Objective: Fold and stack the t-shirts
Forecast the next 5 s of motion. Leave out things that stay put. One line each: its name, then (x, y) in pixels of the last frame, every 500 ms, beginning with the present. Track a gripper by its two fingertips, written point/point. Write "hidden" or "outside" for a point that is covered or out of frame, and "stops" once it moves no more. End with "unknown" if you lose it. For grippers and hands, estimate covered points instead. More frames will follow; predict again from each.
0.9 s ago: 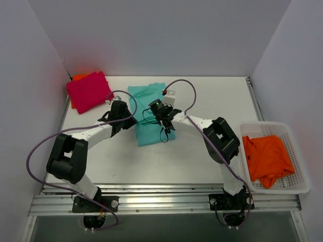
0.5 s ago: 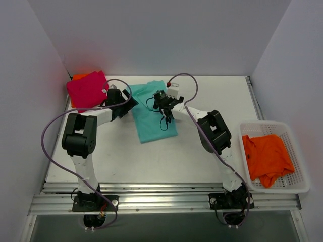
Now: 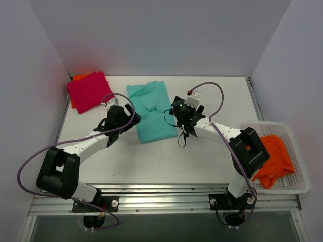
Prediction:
teal t-shirt: (152, 111) (152, 111) (152, 111) (149, 112) (158, 118) (160, 127) (160, 121) (165, 111) (165, 110) (165, 109) (168, 109)
robot's left gripper: (128, 124)/(140, 117) (136, 142)/(147, 135) (138, 139)/(149, 131) (143, 139)/(147, 137) (146, 142)/(146, 142) (141, 146)/(141, 146) (139, 129)/(139, 129) (132, 87)/(143, 80) (122, 101)/(135, 94) (133, 113)/(144, 107) (142, 106)/(152, 101)
robot's right gripper: (175, 109)/(192, 115) (169, 132)/(184, 136) (170, 130)/(175, 131) (172, 129)/(173, 130) (176, 138)/(177, 138) (179, 143)/(180, 144) (177, 130)/(179, 130) (173, 77)/(187, 86) (177, 94)/(192, 102) (190, 100)/(205, 109) (196, 99)/(210, 108)

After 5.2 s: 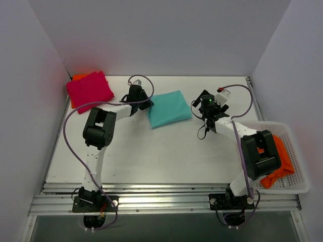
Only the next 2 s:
teal t-shirt: (169, 109) (143, 100) (104, 93) (87, 94) (88, 94)
robot's left gripper: (152, 104)/(152, 104) (131, 86)/(131, 86) (79, 77)/(79, 77) (59, 80)/(68, 70) (65, 75)/(75, 63)
robot's right gripper: (199, 101)/(213, 111) (199, 103)/(212, 113) (194, 102)/(207, 112) (183, 105)/(197, 113) (171, 106)/(187, 111)

